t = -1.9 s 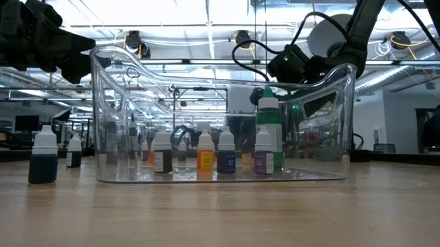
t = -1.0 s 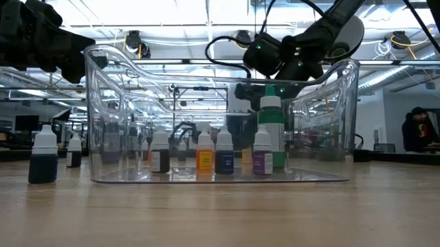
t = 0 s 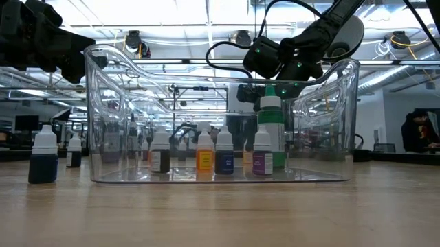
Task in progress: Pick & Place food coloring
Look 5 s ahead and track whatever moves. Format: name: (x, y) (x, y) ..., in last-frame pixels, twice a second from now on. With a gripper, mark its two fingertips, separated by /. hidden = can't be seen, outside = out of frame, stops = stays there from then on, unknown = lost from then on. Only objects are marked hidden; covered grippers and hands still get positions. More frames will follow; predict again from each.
yellow food coloring bottle: (247, 153) (235, 127) (227, 113) (226, 118) (227, 121) (231, 121) (237, 108) (194, 59) (172, 87) (178, 131) (189, 141)
robot's right gripper: (247, 145)/(247, 145) (237, 138)/(237, 138) (226, 74)/(226, 74) (228, 71)/(227, 73) (232, 120)/(232, 121) (239, 112)/(238, 112) (247, 99)/(246, 100) (197, 40)/(197, 42) (171, 86)/(172, 88) (188, 125)/(188, 126) (192, 127)/(192, 128)

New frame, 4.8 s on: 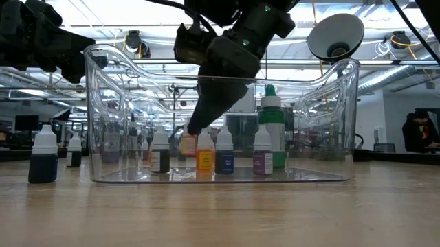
yellow food coloring bottle: (188, 139) (190, 145) (192, 150) stops
robot's left gripper: (112, 60)/(99, 44) (112, 60)/(99, 44) (112, 60)/(99, 44) (112, 60)/(99, 44) (112, 60)/(99, 44) (112, 60)/(99, 44) (112, 60)/(99, 44) (112, 60)/(99, 44) (112, 52)/(99, 34) (112, 55)/(107, 37) (110, 74)/(114, 56)
robot's right gripper: (193, 128)/(193, 129) (188, 124)/(188, 126) (219, 7)/(218, 17) outside (301, 18)/(298, 24) (319, 41)/(316, 46) (319, 73)/(317, 77) stops

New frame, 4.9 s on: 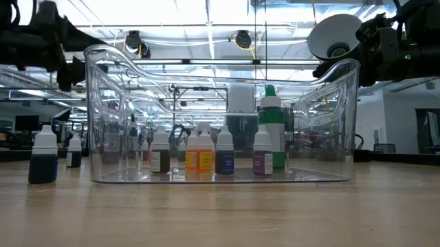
dark teal food coloring bottle: (44, 156) (44, 156) (44, 156) (44, 156) (44, 156) (44, 156) (44, 156) (44, 156) (44, 156) (43, 156) (33, 156)
robot's left gripper: (112, 68)/(112, 48) (116, 79)/(115, 60) (131, 66)/(115, 47) (77, 83)/(51, 57) (67, 121)/(43, 121) (63, 154)/(24, 158) (67, 163)/(33, 175) (83, 151)/(52, 158) (73, 155)/(39, 160) (73, 153)/(57, 153) (55, 158)/(37, 157)

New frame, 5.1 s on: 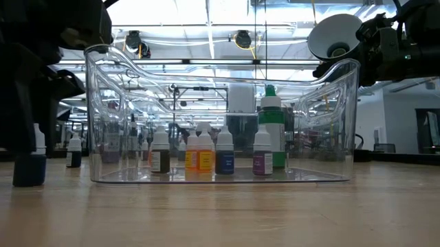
dark teal food coloring bottle: (31, 156) (31, 156) (32, 156) (32, 156) hidden hidden hidden (185, 107) (192, 129) (188, 139) (185, 149)
clear plastic bin: (221, 123) (221, 123) (221, 123) (221, 123) (221, 123) (221, 123) (221, 123) (221, 123) (220, 123) (214, 123) (209, 123)
robot's left gripper: (57, 157)/(40, 157) (57, 158)/(40, 158) (57, 158)/(41, 158) (57, 158)/(42, 158) (56, 154)/(48, 154) (42, 23)/(28, 14) (178, 28)/(178, 24) (189, 116)/(187, 115) (193, 138)/(191, 138) (196, 150)/(193, 151) (207, 119)/(203, 112)

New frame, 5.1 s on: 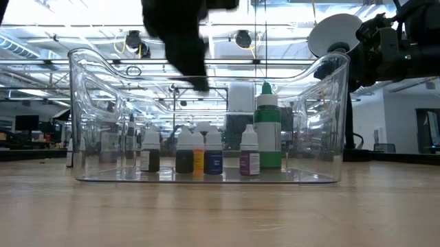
dark teal food coloring bottle: (184, 151) (184, 151) (184, 151) (184, 151) (189, 151) (193, 151) stops
clear plastic bin: (208, 123) (208, 123) (208, 123) (208, 123) (214, 123) (219, 123) stops
robot's left gripper: (212, 90)/(210, 77) (127, 72)/(133, 63) (63, 121)/(79, 119) (62, 143)/(81, 145) (66, 147)/(86, 149) (75, 147)/(89, 148) (76, 147)/(87, 148) (69, 152)/(80, 153) (69, 157)/(79, 158) (65, 158)/(75, 159) (68, 157)/(75, 158)

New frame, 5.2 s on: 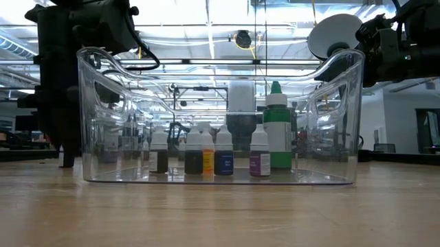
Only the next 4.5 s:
black food coloring bottle: (67, 151) (88, 94) (148, 34) (202, 23) (175, 116) (172, 140) (172, 145) (171, 150) stops
robot's left gripper: (68, 158)/(73, 158) (93, 110)/(96, 109) outside (199, 48)/(201, 45) (176, 119)/(177, 120) (173, 146)/(174, 147) (180, 150)/(182, 152) (183, 125)/(190, 123) (114, 16)/outside outside

